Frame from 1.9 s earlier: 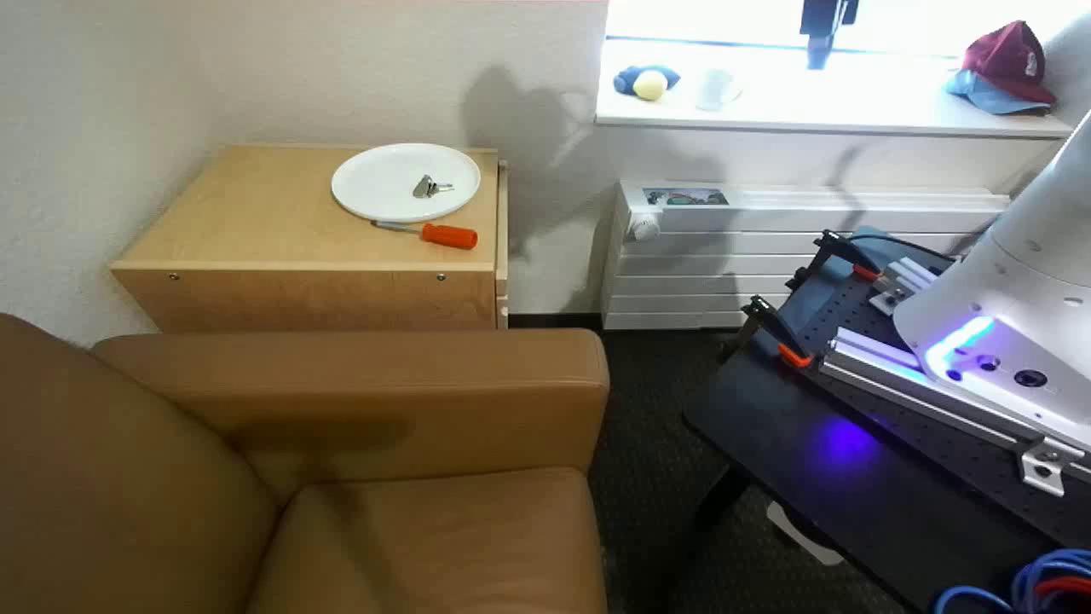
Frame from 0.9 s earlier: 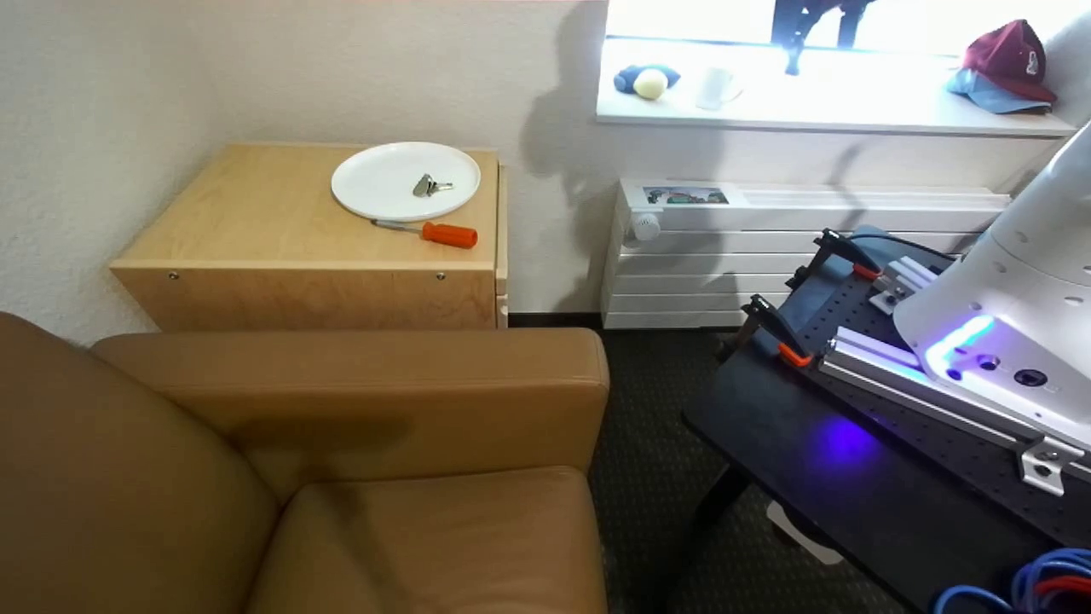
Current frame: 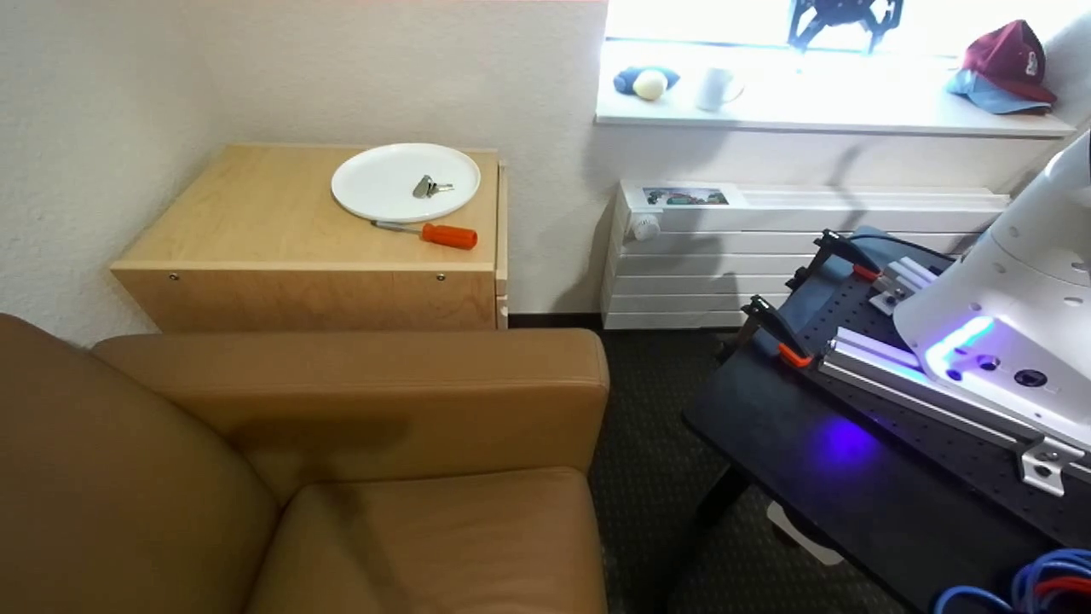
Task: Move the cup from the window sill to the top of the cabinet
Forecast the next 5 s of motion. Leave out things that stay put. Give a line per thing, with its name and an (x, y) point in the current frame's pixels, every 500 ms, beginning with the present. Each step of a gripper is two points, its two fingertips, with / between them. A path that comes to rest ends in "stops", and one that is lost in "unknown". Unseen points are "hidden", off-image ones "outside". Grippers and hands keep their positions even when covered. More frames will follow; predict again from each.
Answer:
white mug: (716, 89) (716, 89) (716, 89) (716, 89) (716, 89) (716, 89) (716, 89) (716, 89) (718, 82) (720, 75) (727, 61)
gripper: (859, 62)/(801, 71) (827, 48)/(775, 44) (808, 55)/(759, 49) (764, 57)/(731, 42) (757, 54)/(731, 37) (727, 75)/(715, 52) (721, 91)/(711, 69) (719, 102)/(713, 88) (718, 96)/(717, 94) (722, 95)/(721, 94) (738, 65)/(736, 64)

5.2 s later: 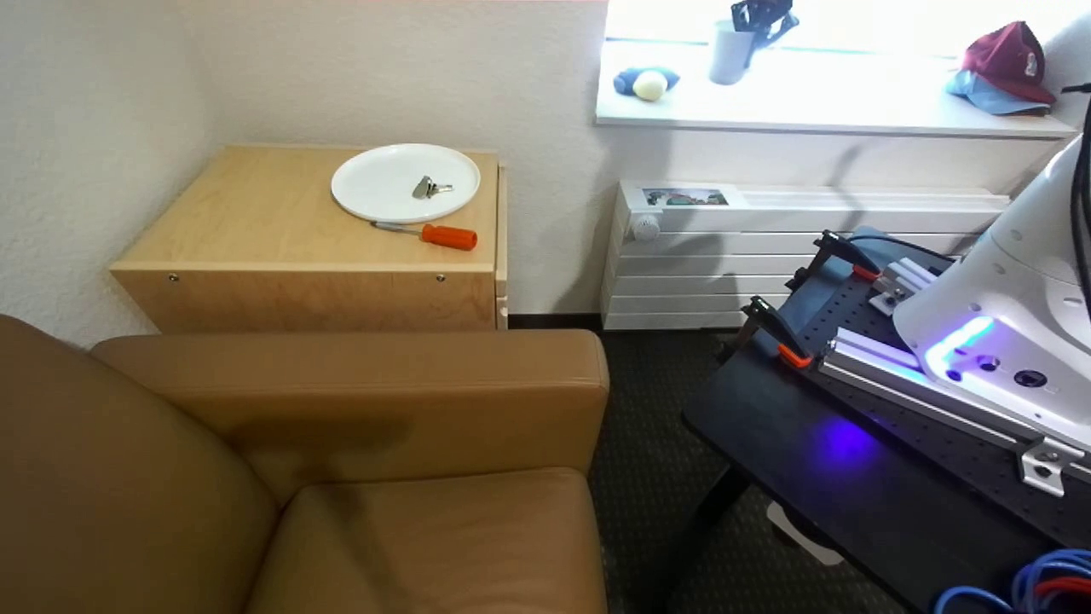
white mug: (731, 53) (730, 37) (673, 61) (615, 86) (586, 92) (492, 101) (400, 109) (403, 145) (336, 167) (328, 178) (340, 184)
gripper: (747, 63)/(745, 62) (748, 50)/(746, 49) (726, 71)/(723, 70) (638, 95)/(635, 95) (626, 93)/(622, 93) (518, 129)/(515, 129) (437, 122)/(433, 122) (457, 162)/(453, 162) (368, 188)/(365, 188) (359, 197)/(355, 196) (371, 204)/(368, 203)

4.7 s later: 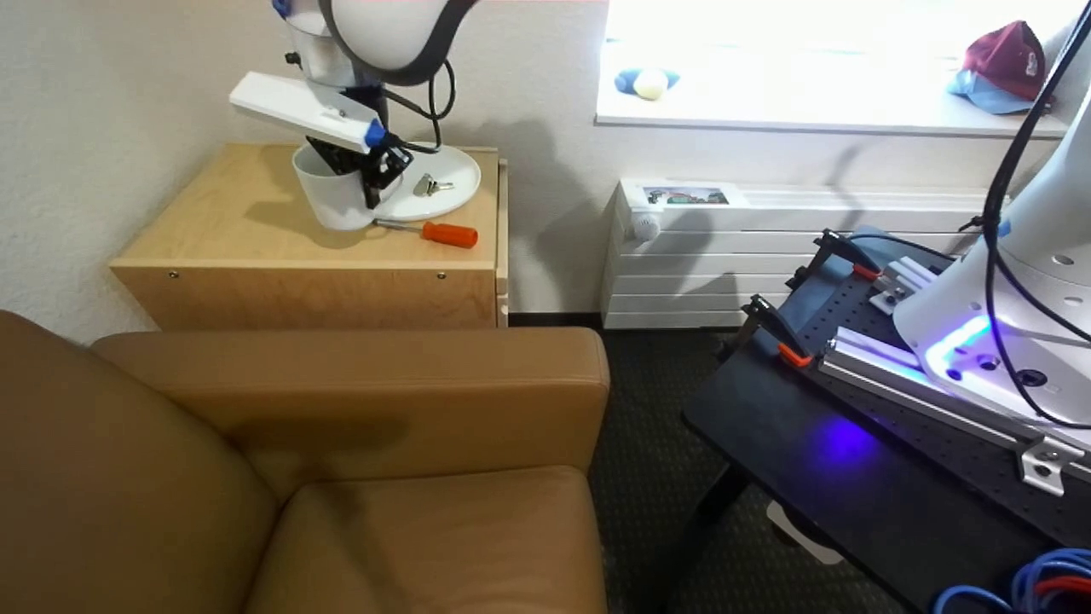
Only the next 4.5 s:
white mug: (339, 184) (341, 184) (338, 195) (338, 207) (366, 211) stops
gripper: (371, 205)/(368, 204) (365, 205)/(363, 204) (340, 219)/(337, 218) (360, 226)/(357, 225) (390, 228)/(388, 227) (389, 233)/(387, 232) (379, 233)/(377, 232) (382, 235)/(373, 229) (377, 226)/(347, 208) (319, 133)/(275, 99)

